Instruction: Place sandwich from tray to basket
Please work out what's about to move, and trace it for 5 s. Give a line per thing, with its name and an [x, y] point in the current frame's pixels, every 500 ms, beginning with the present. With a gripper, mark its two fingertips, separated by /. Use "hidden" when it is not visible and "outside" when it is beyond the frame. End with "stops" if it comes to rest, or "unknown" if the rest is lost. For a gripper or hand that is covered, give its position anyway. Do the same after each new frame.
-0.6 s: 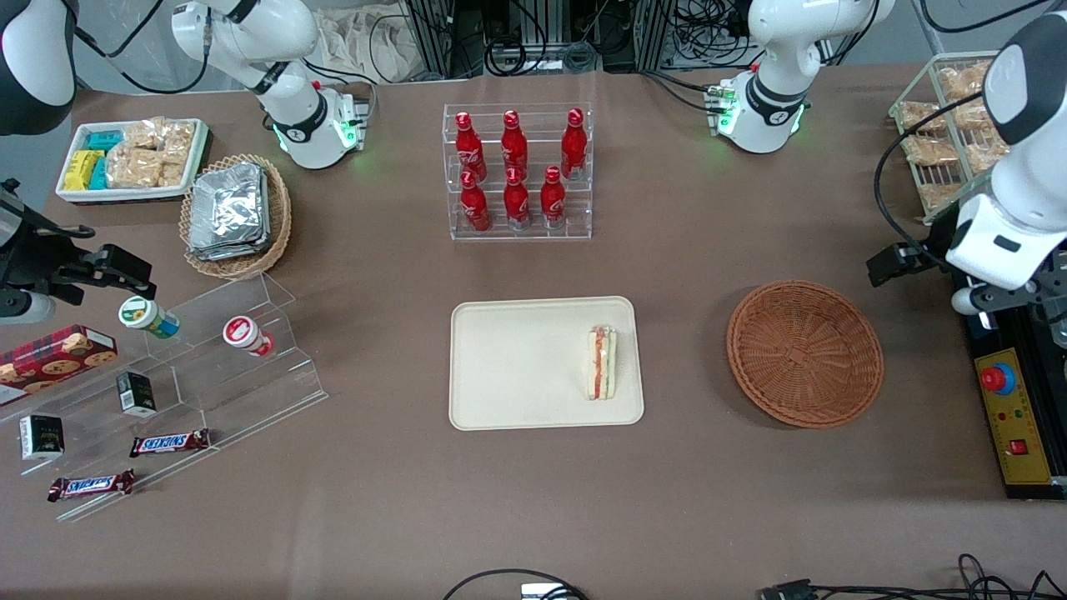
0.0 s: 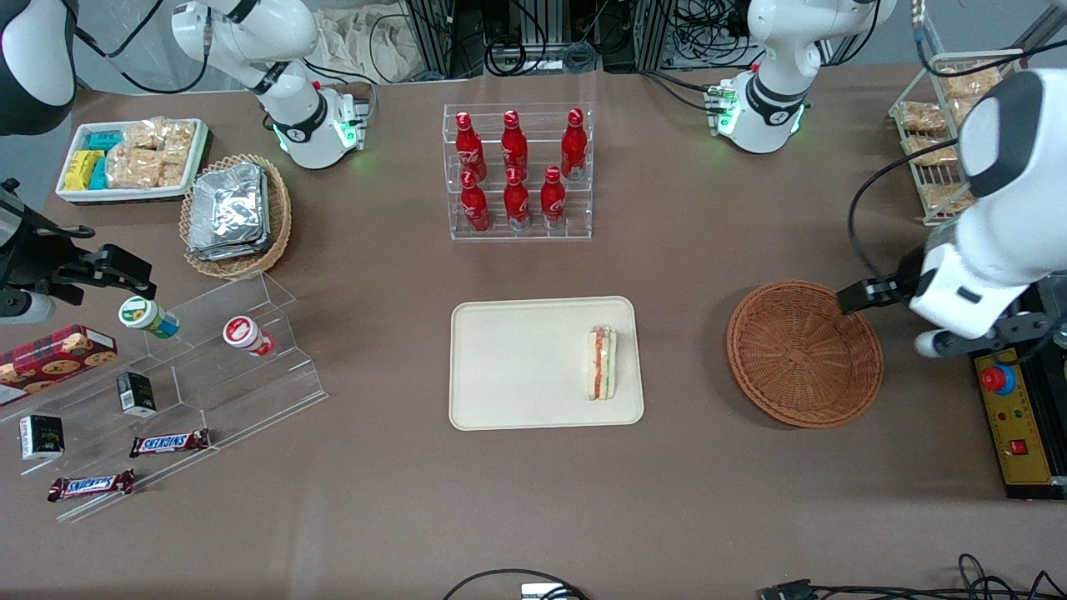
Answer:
wrapped triangular sandwich: [600, 362] [600, 362] [600, 362] [600, 362] hidden hidden hidden [841, 336] [826, 350] [811, 365] [805, 370]
right gripper: [934, 323]/[957, 323] [809, 338]/[833, 338] [684, 353]/[709, 353] [591, 365]/[616, 365] [604, 363]/[626, 363] [638, 360]/[657, 358] [746, 352]/[760, 344] [844, 346]/[854, 331] [831, 361]/[841, 344] [817, 376]/[829, 357] [846, 361]/[861, 346]

